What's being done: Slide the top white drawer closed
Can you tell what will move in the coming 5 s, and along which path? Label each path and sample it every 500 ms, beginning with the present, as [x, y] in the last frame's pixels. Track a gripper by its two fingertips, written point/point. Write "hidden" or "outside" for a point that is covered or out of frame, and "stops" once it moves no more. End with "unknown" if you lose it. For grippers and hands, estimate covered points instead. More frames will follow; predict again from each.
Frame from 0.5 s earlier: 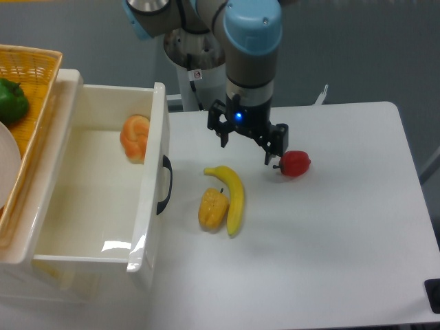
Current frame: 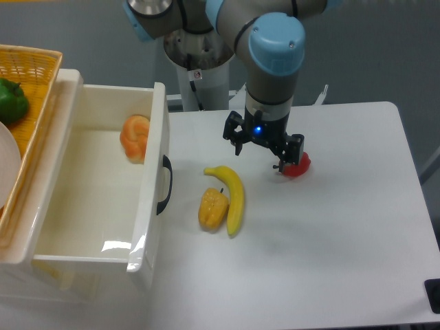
gripper: [281, 168]/[241, 153] [281, 170]/[242, 155] [290, 174]/[252, 161] [289, 177]/[250, 167] [265, 195]/[227, 188] [248, 202]/[211, 196] [231, 207]/[195, 199] [225, 209]/[189, 199] [221, 209]/[185, 199] [219, 208]/[183, 198] [215, 209]/[178, 198]

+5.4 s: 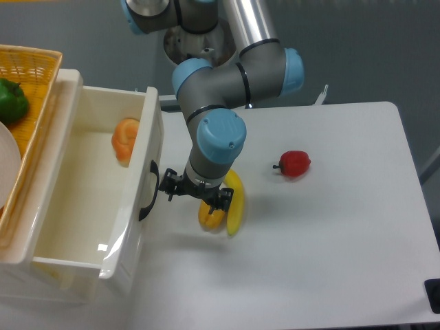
white drawer with black handle: [90, 187] [83, 185] [75, 183] [63, 181] [50, 179] [41, 178] [36, 178] stops
orange bread roll: [127, 142] [120, 140] [111, 138] [98, 137] [86, 136] hidden hidden hidden hidden hidden hidden
gripper: [209, 209]/[172, 198] [205, 208]/[168, 196] [194, 207]/[157, 194] [181, 206]/[144, 191] [168, 206]/[132, 190] [159, 207]/[123, 189] [155, 205]/[120, 186] [153, 204]/[118, 186] [156, 204]/[121, 186] [181, 206]/[145, 190] [236, 203]/[200, 186]

